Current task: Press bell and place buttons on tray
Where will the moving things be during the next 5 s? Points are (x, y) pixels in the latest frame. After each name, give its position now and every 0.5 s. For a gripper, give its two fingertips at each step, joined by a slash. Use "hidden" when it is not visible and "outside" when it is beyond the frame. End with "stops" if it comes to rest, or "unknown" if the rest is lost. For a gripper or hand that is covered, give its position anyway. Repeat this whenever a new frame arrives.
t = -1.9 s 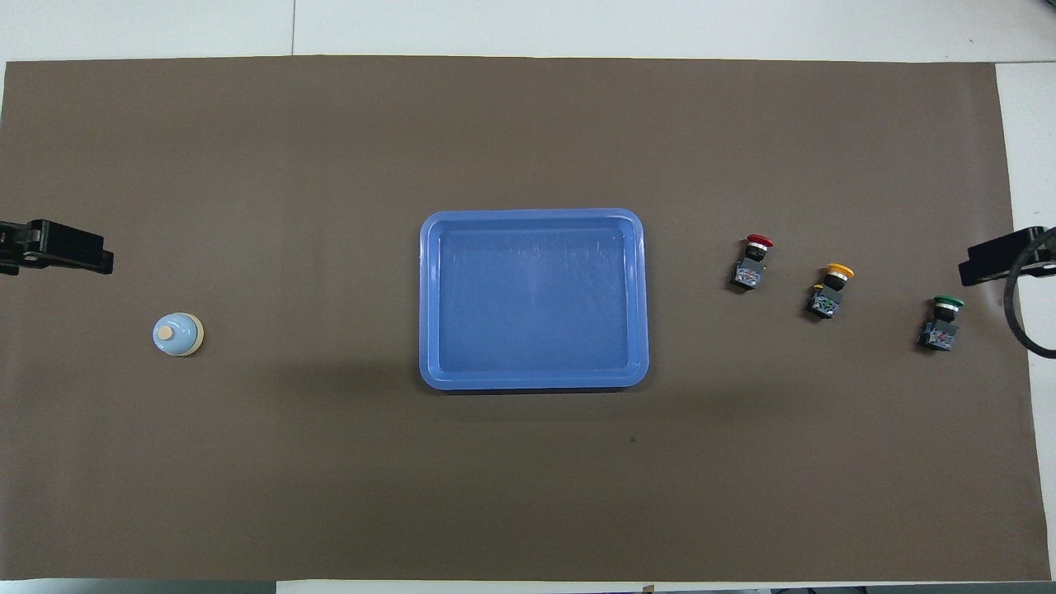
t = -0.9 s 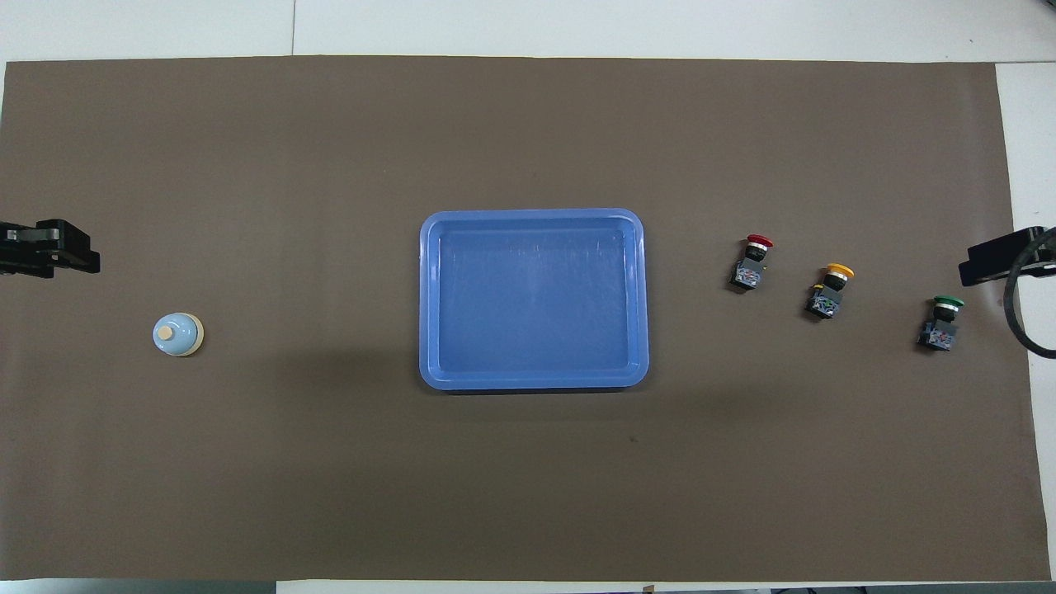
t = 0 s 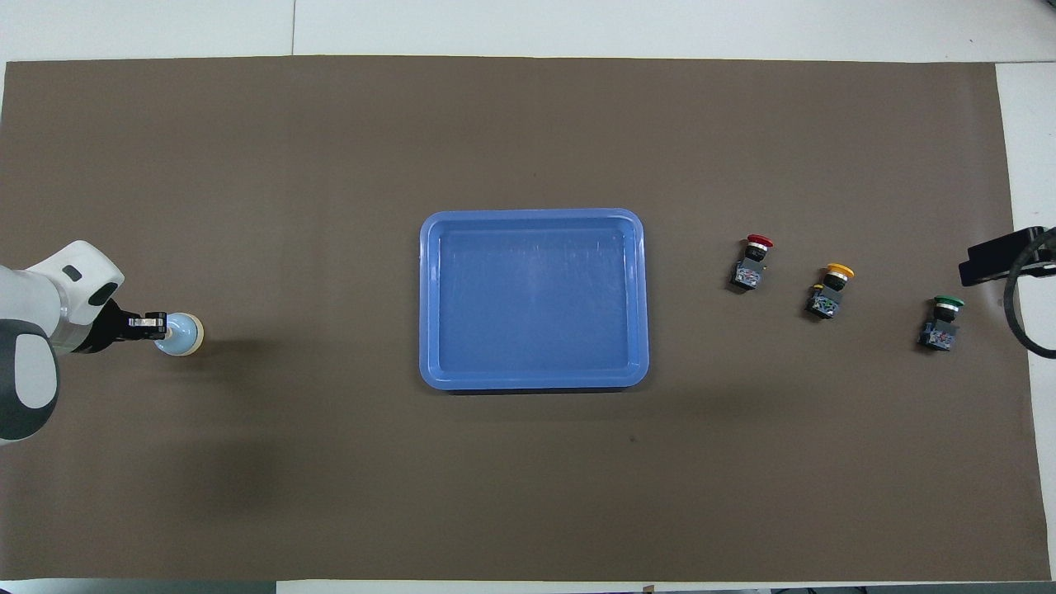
red push button: (751, 262) (751, 262) (751, 262) (751, 262) (751, 262) (751, 262) (751, 262) (751, 258) (752, 254) (740, 243) (633, 261)
robot's left gripper: (155, 328)/(155, 328) (163, 328)/(156, 329) (111, 301)/(42, 303) (109, 312)/(28, 312) (120, 300)/(41, 301) (121, 301)/(40, 303) (124, 288)/(39, 289) stops
robot's right gripper: outside/(971, 274) outside/(972, 274) outside/(969, 281) (1041, 275)/(945, 278) (927, 281)/(842, 276) (825, 281)/(761, 267) (786, 290)/(730, 276) (777, 284)/(726, 269) (763, 277)/(739, 270) (720, 253)/(693, 248) (622, 277)/(596, 275)

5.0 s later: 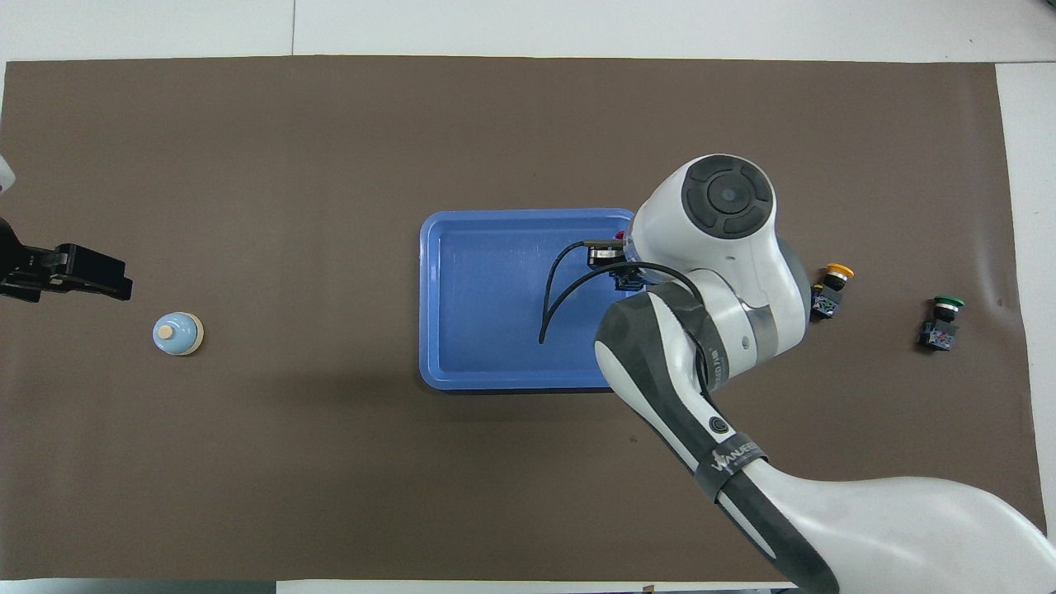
red push button: (625, 262) (596, 279) (596, 282) (596, 282) (596, 282) (596, 282) (596, 282) (596, 282) (596, 282) (596, 282) hidden
yellow push button: (830, 290) (830, 290) (830, 290) hidden (830, 290) (830, 290) (830, 290) (834, 280) (771, 256) (734, 241) hidden
robot's right gripper: (619, 277)/(593, 276) (611, 291)/(586, 290) (655, 278)/(596, 270) (815, 248)/(751, 228) (888, 282)/(830, 263) (866, 311)/(811, 294) (850, 319)/(812, 307) (841, 301)/(816, 294) (765, 266)/(737, 262) (631, 269)/(603, 266) (551, 297)/(526, 296)

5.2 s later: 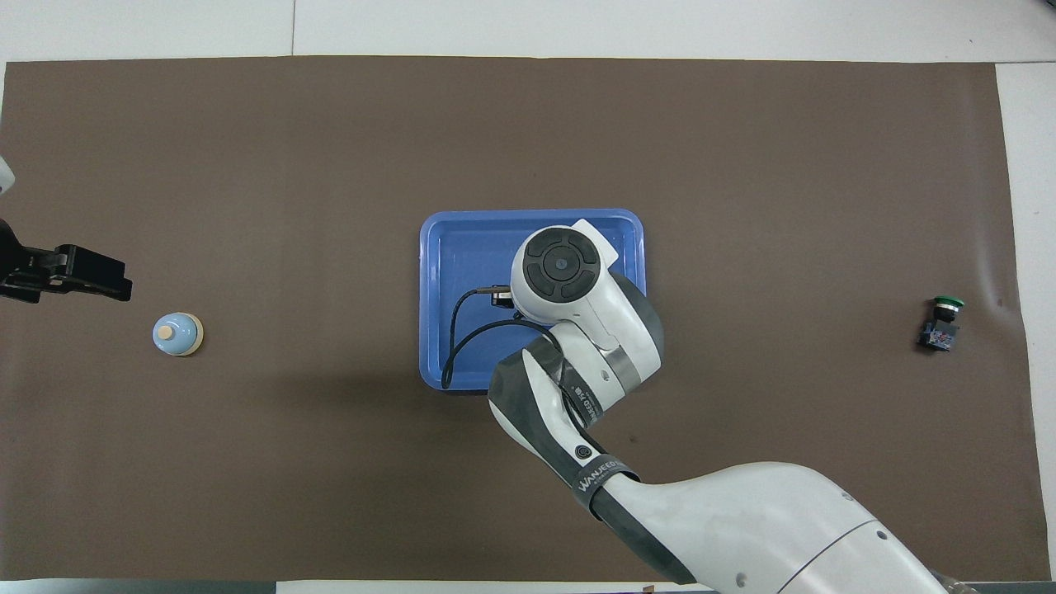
green push button: (940, 323) (940, 323) (940, 323) hidden hidden (940, 323) (940, 323) (941, 323) (946, 320) (948, 312) (873, 260)
robot's right gripper: (553, 306)/(529, 305) (560, 315)/(530, 311) (619, 290)/(558, 274) (821, 243)/(752, 226) (955, 275)/(888, 263) (995, 325)/(932, 312) (998, 352)/(937, 337) (981, 351)/(928, 339) (966, 340)/(940, 335) (959, 327)/(932, 322) (836, 264)/(808, 257)

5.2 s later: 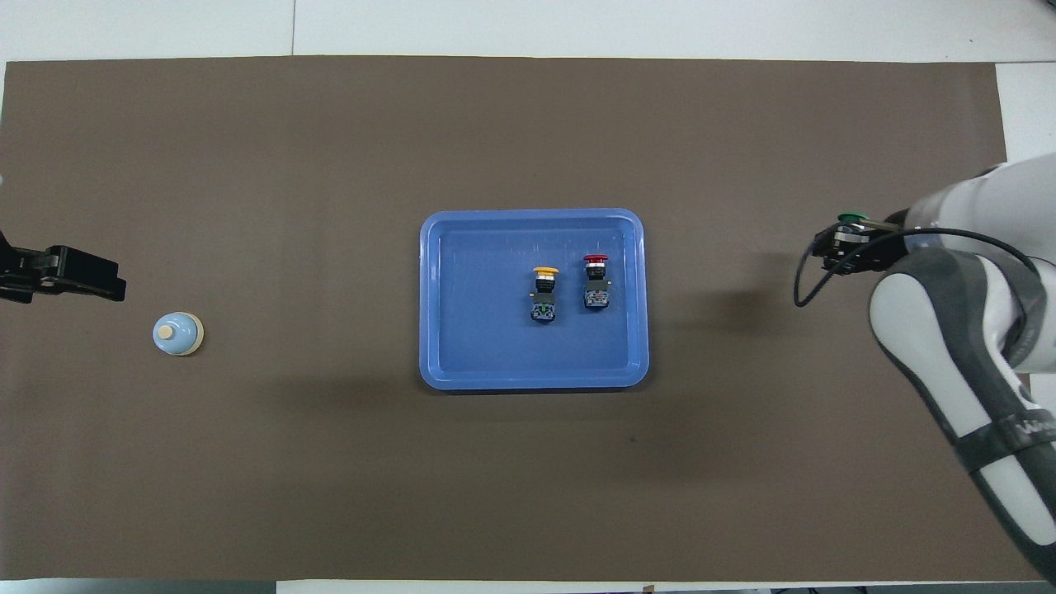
green push button: (848, 243) hidden hidden hidden hidden hidden (493, 300) stops
robot's right gripper: (764, 260)/(735, 253) (619, 288)/(588, 284) (511, 312)/(483, 311) (500, 309)/(473, 310) (503, 315)/(477, 317) (510, 316)/(471, 318) (526, 308)/(467, 310) (636, 252)/(575, 239) (766, 254)/(694, 242) (858, 260)/(778, 250) (959, 286)/(868, 275)

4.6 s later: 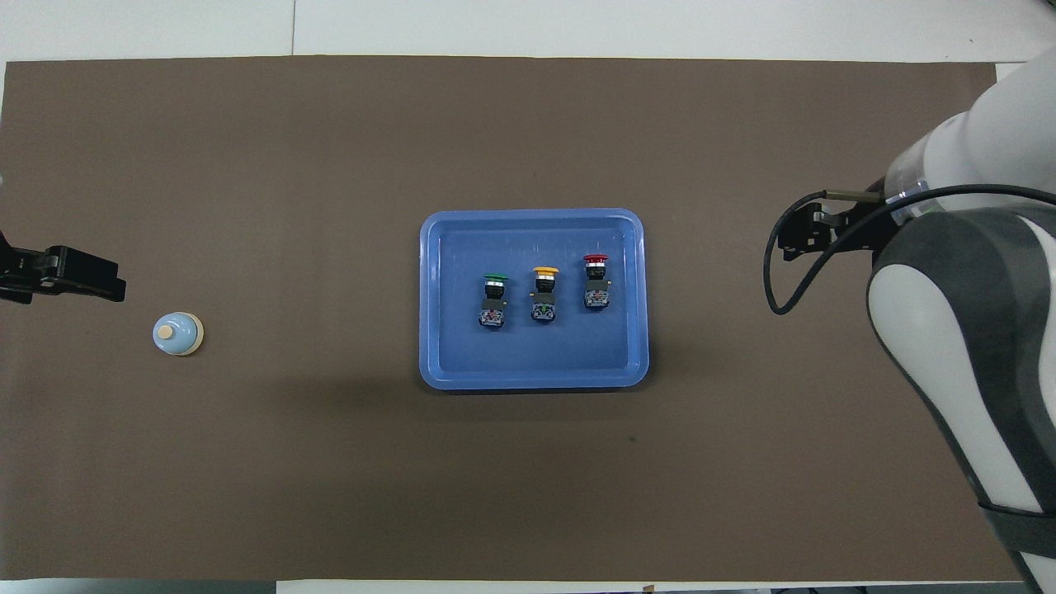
robot's left gripper: (111, 289)/(25, 292) (111, 289)/(25, 292) (111, 289)/(25, 292) (97, 293)/(57, 295) (74, 300)/(73, 300) (113, 323)/(112, 324) (148, 315)/(148, 315) (157, 321)/(156, 321) (88, 303)/(85, 304) (118, 316)/(66, 319) (112, 300)/(33, 305)
robot's right gripper: (885, 263)/(802, 254) (977, 293)/(883, 282) (992, 293)/(897, 280) stops

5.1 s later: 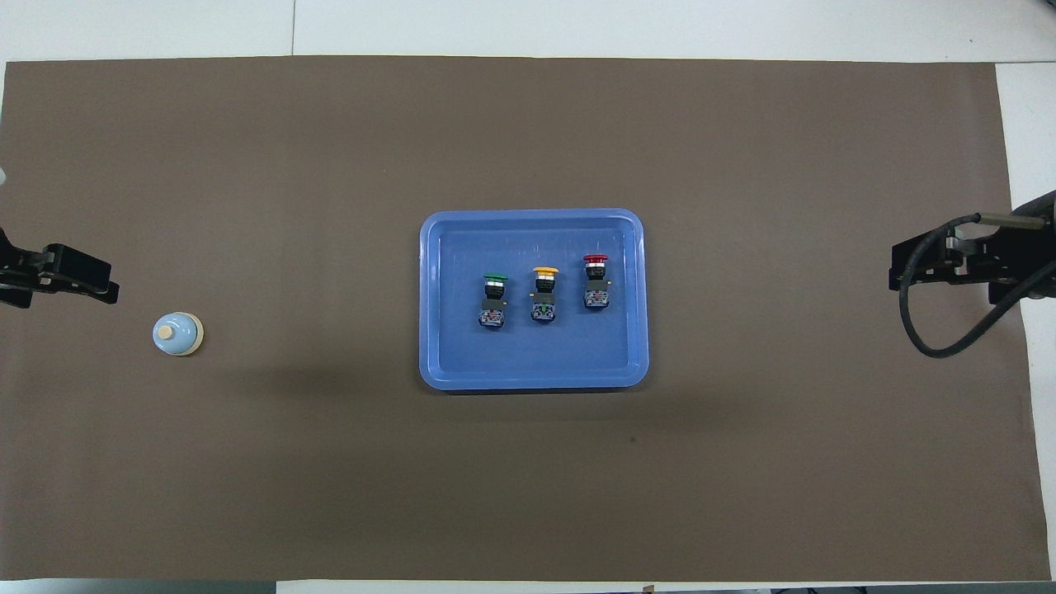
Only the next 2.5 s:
robot's left gripper: (107, 294)/(27, 300) (118, 285)/(37, 288) (123, 270)/(41, 271) (120, 262)/(37, 264) stops

